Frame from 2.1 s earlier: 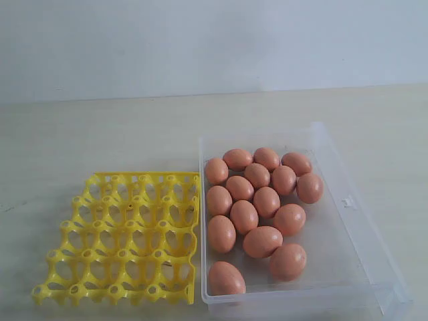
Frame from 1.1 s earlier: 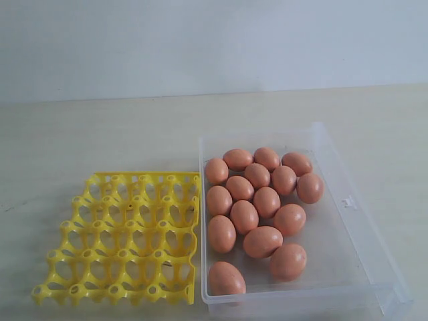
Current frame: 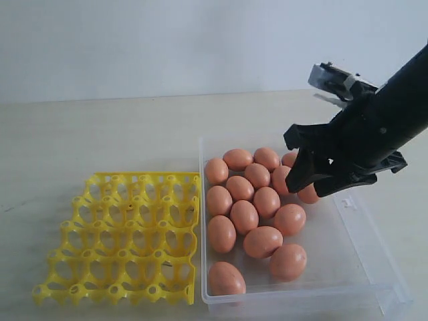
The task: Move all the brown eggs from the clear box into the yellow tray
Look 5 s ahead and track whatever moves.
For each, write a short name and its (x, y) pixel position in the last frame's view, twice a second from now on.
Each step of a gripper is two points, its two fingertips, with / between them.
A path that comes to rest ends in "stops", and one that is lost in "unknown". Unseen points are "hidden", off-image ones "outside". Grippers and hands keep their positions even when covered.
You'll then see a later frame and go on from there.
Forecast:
brown egg: (266, 202) (266, 202) (266, 202) (266, 205) (224, 170) (129, 105) (87, 138) (76, 136) (85, 145) hidden hidden
brown egg: (221, 234) (221, 234) (221, 234) (221, 242) stops
robot's right gripper: (286, 185)/(315, 190) (266, 187)/(295, 188) (260, 195)/(290, 193) (247, 216)/(279, 212) (247, 204)/(275, 199) (105, 130)/(128, 107) (71, 163)/(91, 137) (64, 158)/(84, 133) (69, 181)/(90, 158) (89, 153)/(117, 140) (87, 142)/(118, 133)

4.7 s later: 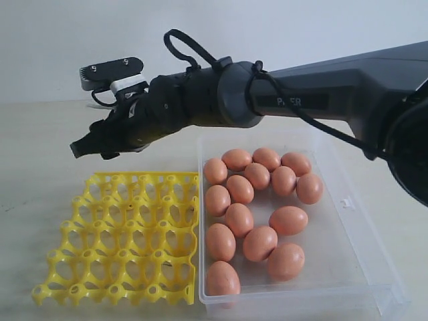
brown egg: hidden hidden hidden (90, 175) hidden (95, 190) stops
brown egg: (239, 220) (239, 220) (239, 220) (239, 220) (239, 220) (239, 220) (239, 220) (239, 220) (242, 220) (215, 182) (168, 119)
brown egg: (259, 243) (259, 243) (259, 243) (259, 243) (259, 243) (259, 243) (259, 243) (259, 243) (259, 243) (255, 238) (248, 230)
brown egg: (286, 261) (286, 261) (286, 261) (286, 261) (286, 261) (286, 261) (286, 261) (286, 261) (286, 261) (280, 257) (271, 250)
robot's right gripper: (96, 147)/(126, 136) (60, 149)/(92, 139) (55, 166)/(85, 154) (72, 189)/(99, 176) (75, 191)/(101, 175) (81, 168)/(112, 149) (250, 143)/(266, 136) (229, 217)/(263, 207) (222, 223)/(254, 213) (215, 184)/(242, 174) (155, 117)/(183, 103)

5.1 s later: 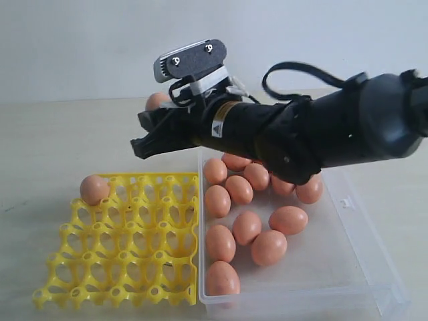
brown egg: (158, 107) (127, 159) (112, 167) hidden hidden (124, 189) stops
brown egg: (288, 220) (288, 220) (288, 220) (288, 220) (288, 220) (288, 220) (288, 220) hidden (246, 148) hidden hidden
robot's right gripper: (139, 118)/(167, 105) (110, 170)/(135, 157) (96, 177)/(120, 164) (100, 188)/(130, 172) (165, 125)/(183, 117) (297, 209)/(295, 174) (285, 243)/(272, 199) (283, 245)/(274, 212) (259, 200)/(261, 169) (196, 137)/(219, 121) (131, 138)/(157, 132)

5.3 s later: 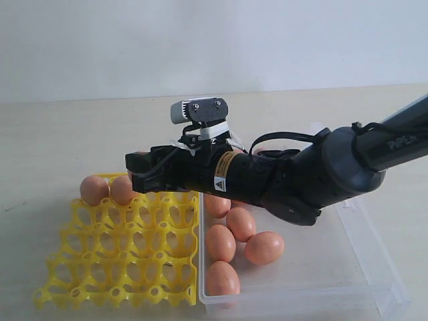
brown egg: (142, 166) (148, 174) (150, 180) (152, 187) stops
brown egg: (241, 224) (241, 224) (241, 224) (241, 224) (241, 224) (241, 224) (241, 224) hidden (179, 132) (178, 160) hidden
brown egg: (264, 247) (264, 247) (264, 247) (264, 247) (264, 247) (264, 247) (264, 247) (263, 247) (257, 243) (257, 242) (258, 239)
robot's right gripper: (128, 160)/(152, 153) (133, 171)/(156, 162) (136, 179)/(159, 165) (155, 144)/(182, 129) (256, 178)/(262, 176) (231, 229)/(264, 211) (226, 232)/(253, 215) (193, 144)/(221, 134) (166, 143)/(192, 133) (166, 173)/(190, 162) (164, 175)/(188, 163)

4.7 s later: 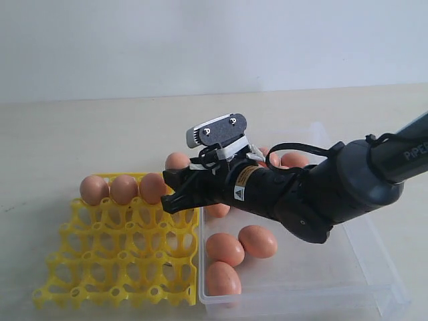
brown egg: (178, 167) hidden (184, 189) (184, 189) (184, 189) (184, 189) (184, 189) (184, 189) hidden hidden hidden
brown egg: (257, 241) (259, 238) (259, 235) (260, 231) (260, 229) hidden (165, 122) (110, 148) (66, 166) (69, 180) (73, 192)
robot's right gripper: (166, 176)/(190, 164) (160, 176)/(191, 162) (207, 129)/(208, 129) (284, 215)/(301, 181) (264, 242)/(276, 202) (245, 245)/(256, 207) (181, 156)/(200, 131) (93, 153)/(124, 134) (49, 180)/(82, 166) (48, 191)/(79, 178) (56, 194)/(87, 184)

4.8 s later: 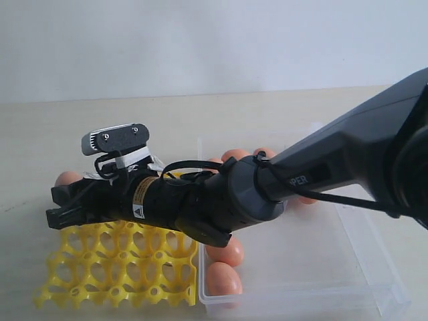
brown egg: (70, 187) (77, 199) (84, 211) stops
brown egg: (224, 249) (224, 249) (224, 249) (224, 249) (224, 249) (224, 250) (224, 250) (215, 243) (150, 193) hidden hidden
brown egg: (223, 282) (223, 282) (223, 282) (223, 282) (223, 282) (224, 282) (232, 283) (249, 278) (227, 262) (217, 256) (217, 257)
robot's right gripper: (54, 194)/(85, 183) (58, 195)/(90, 186) (79, 175)/(105, 167) (264, 156)/(267, 154) (232, 243)/(254, 213) (204, 257)/(226, 224) (208, 265)/(228, 230) (209, 256)/(224, 228) (121, 146)/(151, 131) (94, 185)/(122, 173) (96, 201)/(123, 190)

